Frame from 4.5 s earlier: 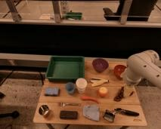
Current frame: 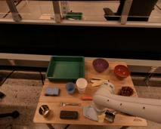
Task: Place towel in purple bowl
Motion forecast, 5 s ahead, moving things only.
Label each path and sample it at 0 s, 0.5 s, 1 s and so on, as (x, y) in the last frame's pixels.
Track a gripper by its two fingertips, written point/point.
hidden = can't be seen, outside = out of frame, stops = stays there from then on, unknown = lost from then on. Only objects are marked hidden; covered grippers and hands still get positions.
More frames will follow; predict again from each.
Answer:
light blue-grey towel: (92, 113) (92, 113) (91, 113) (91, 113) (91, 113) (91, 113) (92, 111) (95, 108) (97, 105) (98, 98) (97, 91)
robot's right gripper: (100, 120)/(92, 102) (99, 122)/(92, 103) (98, 121)/(92, 105) (99, 122)/(93, 104) (99, 122)/(93, 103) (97, 117)/(94, 108) (96, 112)/(96, 111) (103, 107)/(102, 106) (106, 104)/(106, 103) (104, 104)/(103, 103) (102, 96)/(101, 94)

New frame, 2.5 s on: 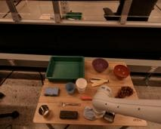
light blue-grey towel: (91, 113) (92, 111) (95, 108) (97, 105) (98, 98) (97, 91) (96, 83) (98, 79) (100, 75) (102, 71) (104, 68)
robot's right gripper: (97, 117)/(94, 108) (96, 112)/(96, 111) (103, 107)/(102, 106) (106, 104)/(106, 103) (104, 104)/(103, 103) (102, 96)/(101, 94) (102, 83)/(101, 82) (101, 75)/(101, 74) (104, 72)/(104, 71) (106, 70)/(106, 69) (109, 69)/(109, 68)

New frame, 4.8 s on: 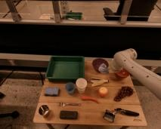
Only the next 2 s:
light blue-grey towel: (104, 69) (105, 68) (105, 66) (102, 63) (101, 63)
robot's right gripper: (109, 69)/(109, 68) (111, 69)/(111, 67) (111, 67)/(111, 66) (107, 64)/(107, 64) (107, 67)/(106, 60)

